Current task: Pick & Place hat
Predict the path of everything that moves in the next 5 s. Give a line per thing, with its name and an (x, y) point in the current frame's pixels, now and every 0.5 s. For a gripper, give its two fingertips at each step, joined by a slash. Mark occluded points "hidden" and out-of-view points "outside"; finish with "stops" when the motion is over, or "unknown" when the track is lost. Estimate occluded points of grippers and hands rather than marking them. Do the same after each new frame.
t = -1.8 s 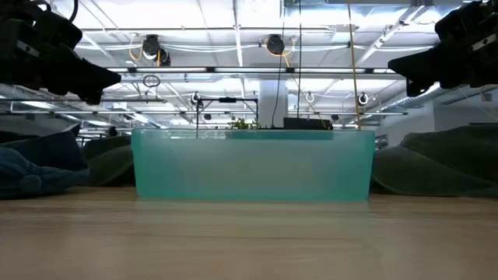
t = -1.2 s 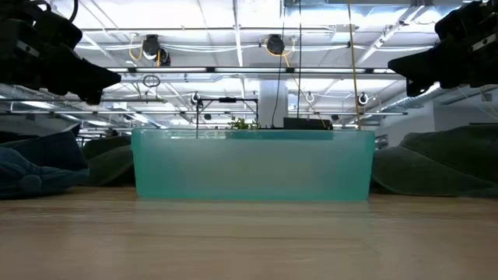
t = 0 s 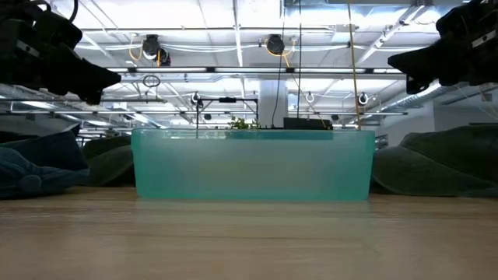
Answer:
robot's right gripper: (375, 91)/(375, 91) (377, 96)/(375, 98) (382, 78)/(368, 92) (385, 74)/(366, 92) (371, 23)/(359, 45) outside/(350, 11) outside outside outside outside outside

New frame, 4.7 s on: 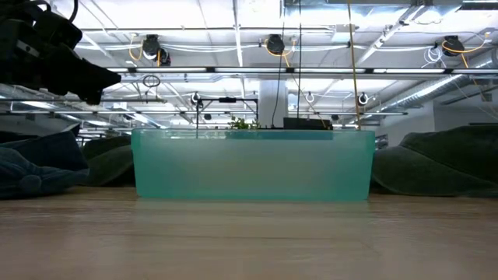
dark green baseball cap: (444, 161) (444, 161) (444, 161) (444, 161) (444, 161) (444, 161) (444, 161) (444, 161) (444, 161) (445, 153) (446, 138)
robot's right gripper: outside outside outside/(332, 19) (347, 36)/(366, 57) (392, 64)/(416, 73) (407, 81)/(433, 82) (390, 97)/(416, 98) (397, 133)/(423, 132) (388, 149)/(413, 150) (400, 150)/(403, 150) (395, 136)/(395, 136)

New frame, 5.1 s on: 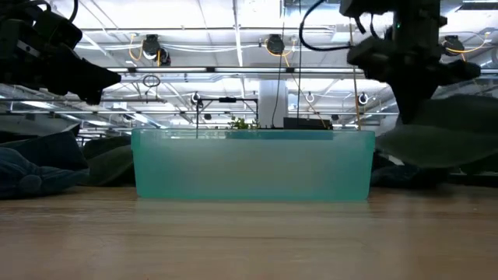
dark green baseball cap: (447, 135) (436, 90) (433, 53) (426, 37) (386, 40) (324, 47) (285, 48) (271, 54) (257, 68) (253, 81) (255, 96)
robot's right gripper: (396, 128)/(396, 128) (382, 85)/(382, 85) (404, 53)/(404, 53) (391, 35)/(391, 35) (350, 42)/(350, 42) (292, 44)/(292, 44) (269, 40)/(269, 40) (262, 37)/(262, 37) (236, 48)/(236, 48) (238, 70)/(238, 70) (243, 81)/(243, 81)

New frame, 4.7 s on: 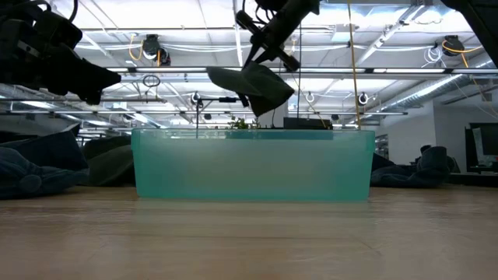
dark green baseball cap: (254, 86) (256, 103) (257, 119) (255, 133) hidden hidden hidden hidden hidden hidden hidden
robot's right gripper: (240, 73)/(240, 73) (243, 89)/(243, 89) (240, 107)/(240, 107) (242, 123)/(242, 123) (255, 139)/(255, 139) (251, 144)/(252, 144) (243, 140)/(261, 148) (237, 137)/(265, 150) (237, 115)/(262, 130) (249, 77)/(268, 93) (279, 66)/(293, 80)

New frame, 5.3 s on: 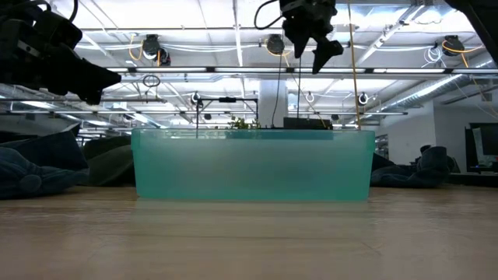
robot's right gripper: (293, 63)/(308, 76) (295, 55)/(310, 69) (291, 36)/(306, 55) (299, 6)/(320, 31) outside outside outside outside outside outside outside

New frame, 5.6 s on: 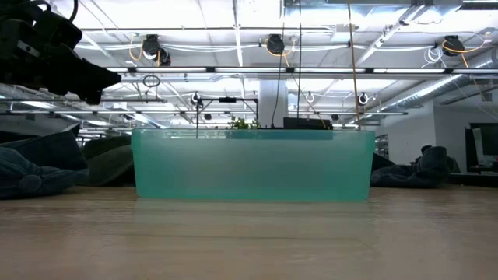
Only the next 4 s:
dark green baseball cap: hidden hidden hidden hidden (494, 31) (491, 18) (450, 9) (344, 23) (271, 48)
robot's right gripper: outside outside outside outside outside outside outside (304, 0)/(304, 0) (254, 36)/(254, 36)

